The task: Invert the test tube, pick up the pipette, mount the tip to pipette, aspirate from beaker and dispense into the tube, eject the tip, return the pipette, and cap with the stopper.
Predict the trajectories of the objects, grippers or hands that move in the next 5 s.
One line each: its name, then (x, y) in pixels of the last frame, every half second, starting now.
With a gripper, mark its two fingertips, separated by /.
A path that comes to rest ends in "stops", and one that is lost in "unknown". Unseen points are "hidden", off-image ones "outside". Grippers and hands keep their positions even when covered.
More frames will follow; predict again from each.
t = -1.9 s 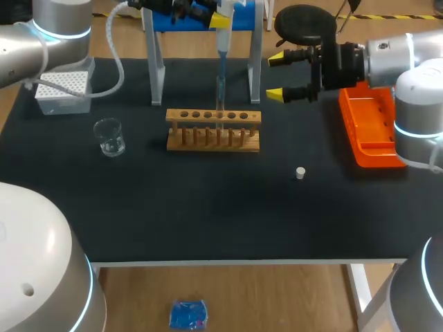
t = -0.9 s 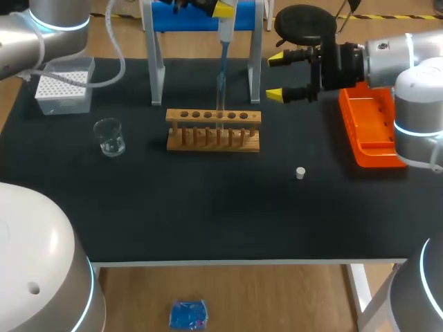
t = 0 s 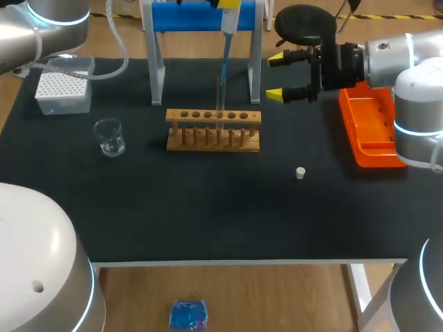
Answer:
white and blue pipette: (230, 8) (231, 2) (199, 2) (199, 42) (215, 70) (222, 78) (224, 80) stops
translucent pipette tip: (223, 75) (223, 71) (189, 64) (194, 103) (209, 128) (216, 137) (220, 139) stops
robot's left gripper: outside outside outside (204, 32)/(200, 40) (228, 56)/(226, 65) (229, 63)/(230, 70) (231, 68)/(232, 76) (233, 65)/(235, 73) stops
robot's right gripper: (264, 93)/(266, 65) (264, 93)/(266, 65) (264, 93)/(266, 65) (264, 93)/(266, 65) (264, 93)/(266, 65) (264, 93)/(266, 65) (264, 93)/(266, 65) (264, 93)/(266, 65) (271, 91)/(272, 63) (255, 114)/(252, 86) (227, 109)/(226, 80)

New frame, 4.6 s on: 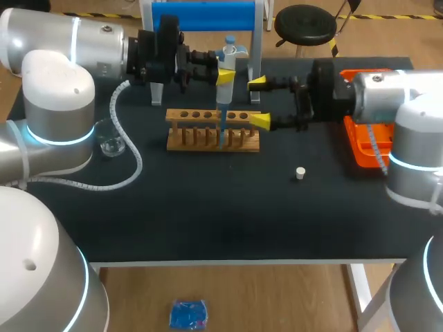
white and blue pipette: (226, 81) (226, 81) (226, 81) (226, 81) (228, 81) (230, 80) (266, 67) (334, 44) (387, 48) (403, 62) (409, 67)
translucent pipette tip: (221, 140) (221, 140) (221, 140) (222, 140) (224, 139) (228, 139) (257, 125) (319, 102) (367, 101) (378, 112) (382, 117)
robot's left gripper: (233, 65)/(235, 72) (233, 65)/(235, 72) (233, 65)/(235, 72) (234, 65)/(235, 73) (234, 65)/(235, 73) (233, 59)/(237, 79) (232, 55)/(237, 83) stops
robot's right gripper: (248, 117)/(246, 88) (223, 107)/(222, 80) (212, 97)/(214, 81) (212, 93)/(213, 86) (214, 94)/(215, 86) (216, 93)/(218, 85) (248, 81)/(248, 73) (322, 54)/(322, 46) (375, 61)/(375, 54) (391, 76)/(391, 68) (394, 79)/(393, 71)

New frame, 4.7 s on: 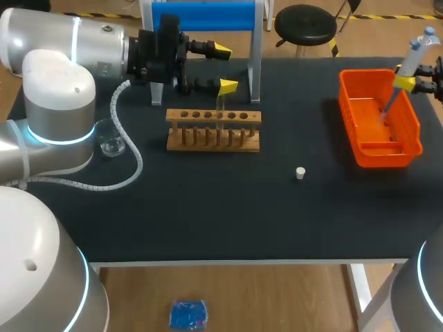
robot's left gripper: (232, 55)/(237, 83) (232, 55)/(237, 83) (232, 55)/(237, 83) (258, 36)/(267, 63) (326, 14)/(338, 37) (357, 17)/(370, 40) (383, 15)/(395, 39) (411, 21)/(414, 27) (420, 27)/(420, 27) (420, 34)/(420, 34) (420, 33)/(420, 33)

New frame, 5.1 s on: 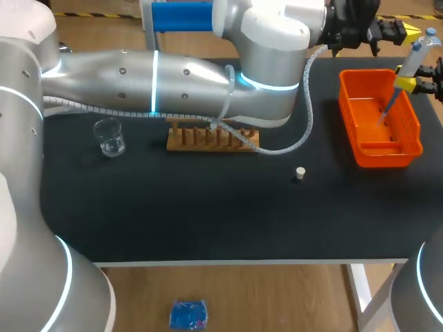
translucent pipette tip: (382, 118) (382, 119) (372, 129) (382, 134) (391, 139) stops
robot's left gripper: (421, 33)/(421, 33) (420, 36)/(420, 36) (419, 42)/(419, 42) (420, 36)/(420, 36) (419, 27)/(419, 27) (395, 26)/(399, 36) (349, 37)/(363, 64) (343, 39)/(357, 66) (296, 56)/(312, 82) (267, 76)/(279, 101) (265, 76)/(278, 103)

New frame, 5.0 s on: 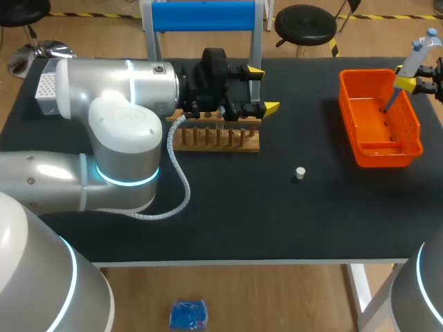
white and blue pipette: (410, 68) (410, 68) (410, 68) (410, 68) (410, 68) (405, 71) (378, 87) (350, 102) (319, 109) (301, 105) (287, 103)
robot's left gripper: (265, 76)/(278, 103) (260, 90)/(274, 118) (250, 87)/(262, 115) (253, 77)/(265, 107) (253, 77)/(265, 106) (255, 78)/(267, 105) (255, 78)/(267, 105) (255, 78)/(267, 105) (255, 78)/(267, 105) (258, 78)/(269, 105) (260, 75)/(271, 103)
robot's right gripper: (394, 79)/(393, 71) (394, 79)/(393, 71) (394, 79)/(393, 71) (394, 79)/(393, 71) (394, 79)/(393, 71) (394, 79)/(393, 71) (388, 82)/(387, 73) (343, 114)/(342, 104) (300, 122)/(299, 112) (281, 118)/(281, 109) (274, 118)/(273, 109)

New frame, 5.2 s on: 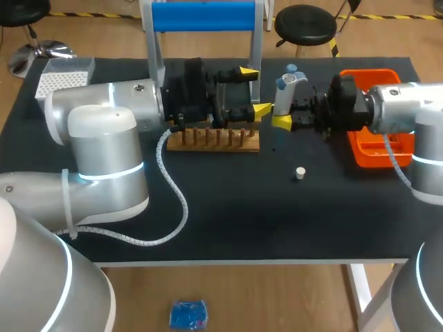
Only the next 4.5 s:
white and blue pipette: (283, 103) (272, 98) (261, 97) stops
robot's left gripper: (260, 76)/(271, 104) (259, 76)/(270, 104) (259, 75)/(270, 104) (259, 76)/(270, 104) (260, 79)/(268, 100) (262, 84)/(265, 92) stops
robot's right gripper: (269, 119)/(268, 111) (259, 114)/(257, 105) (248, 114)/(247, 105) (245, 112)/(244, 103) (245, 110)/(244, 102) (245, 110)/(244, 102) (248, 116)/(246, 89) (284, 108)/(284, 79) (295, 97)/(297, 70) (293, 96)/(296, 69)

